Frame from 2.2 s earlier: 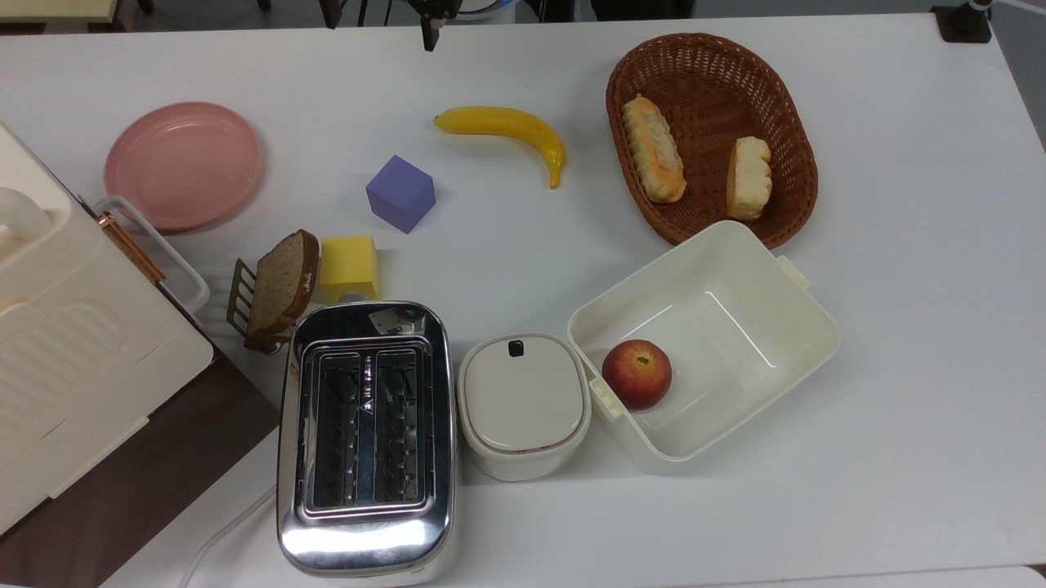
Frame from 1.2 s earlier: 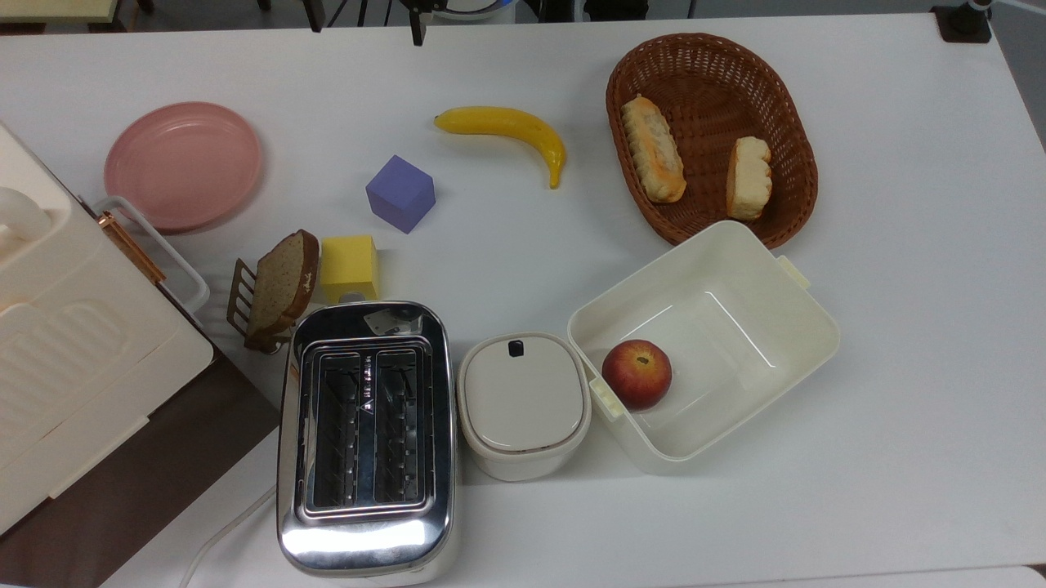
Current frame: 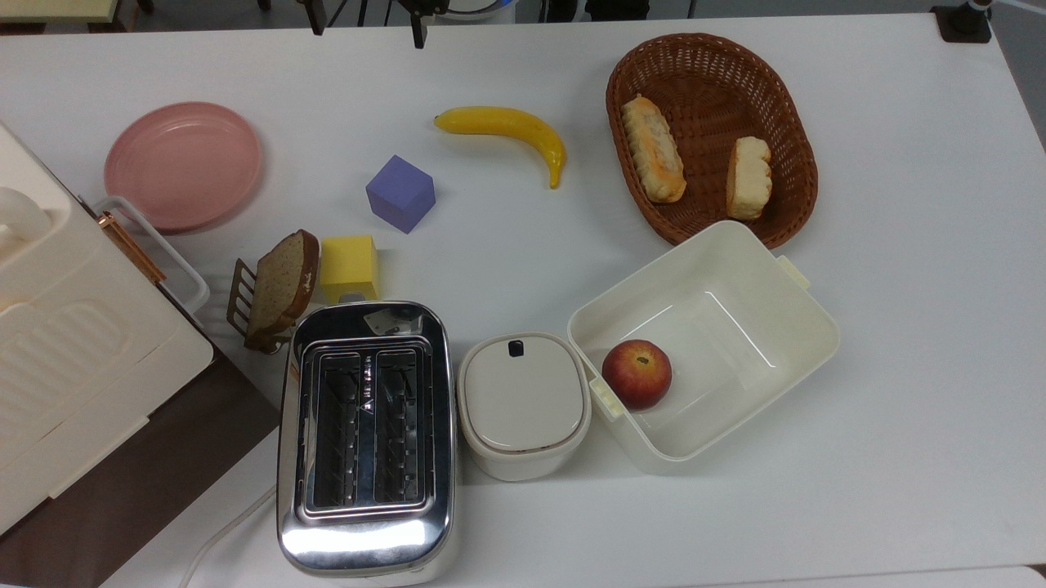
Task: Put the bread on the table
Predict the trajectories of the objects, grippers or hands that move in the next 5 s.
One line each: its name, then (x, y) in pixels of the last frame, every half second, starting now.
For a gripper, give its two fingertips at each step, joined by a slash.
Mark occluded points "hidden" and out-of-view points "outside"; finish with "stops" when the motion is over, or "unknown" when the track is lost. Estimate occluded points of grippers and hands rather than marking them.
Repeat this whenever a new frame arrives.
gripper: (324, 29)/(415, 42) (326, 30)/(417, 43) (328, 32)/(418, 45) (384, 48)/(473, 55) (509, 86)/(594, 85) (661, 74)/(740, 68) (670, 98)/(744, 103) (657, 99)/(727, 112) (685, 119)/(756, 131) (697, 157)/(765, 171) (700, 158)/(768, 171)

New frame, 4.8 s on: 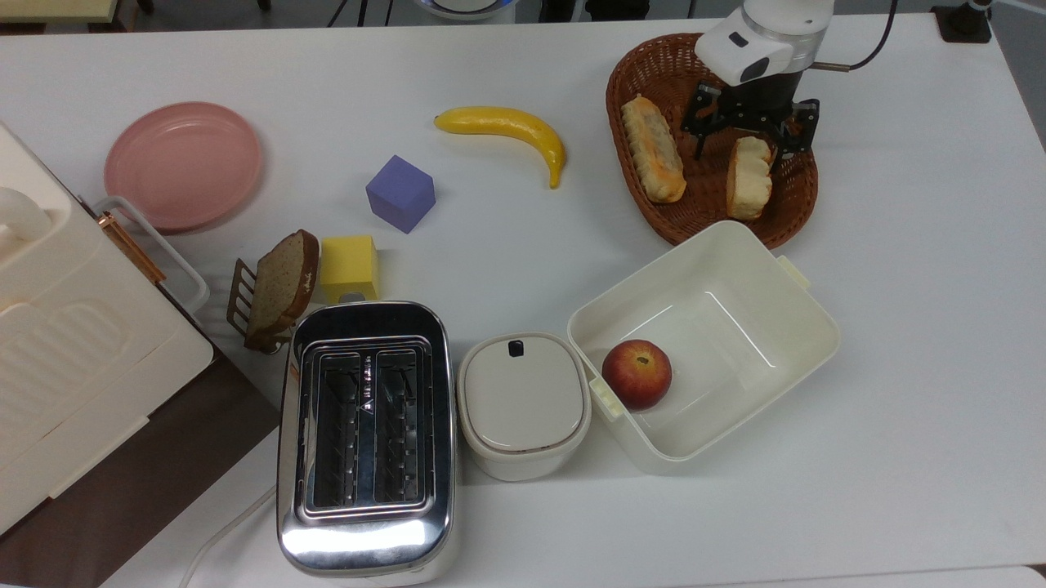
short bread roll with orange crust: (749, 178) (747, 179) (742, 183) (739, 184) (728, 189) (692, 172) (573, 188) (508, 198) (548, 223) (595, 223) (592, 224)
gripper: (702, 157)/(770, 170) (698, 164)/(765, 177) (721, 182)/(749, 187) (727, 188)/(735, 189) (713, 196)/(720, 197) (675, 172)/(683, 174) (554, 186)/(563, 189) (473, 180)/(480, 183) (451, 158)/(510, 186) (419, 89)/(501, 121) (334, 1)/(424, 23)

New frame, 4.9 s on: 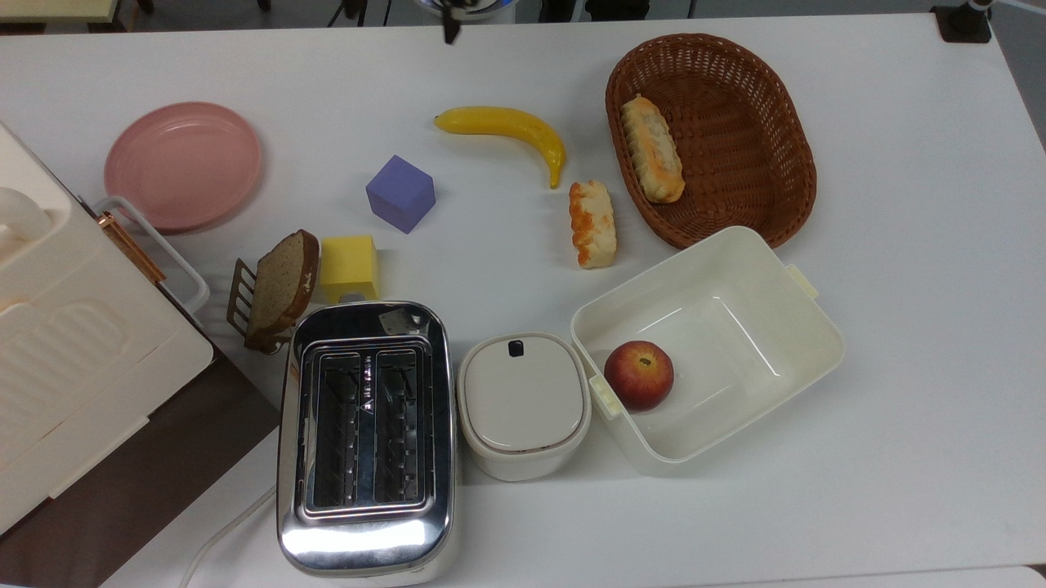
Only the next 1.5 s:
gripper: (357, 15)/(446, 38) outside/(388, 12) outside/(389, 19) (310, 14)/(400, 33)

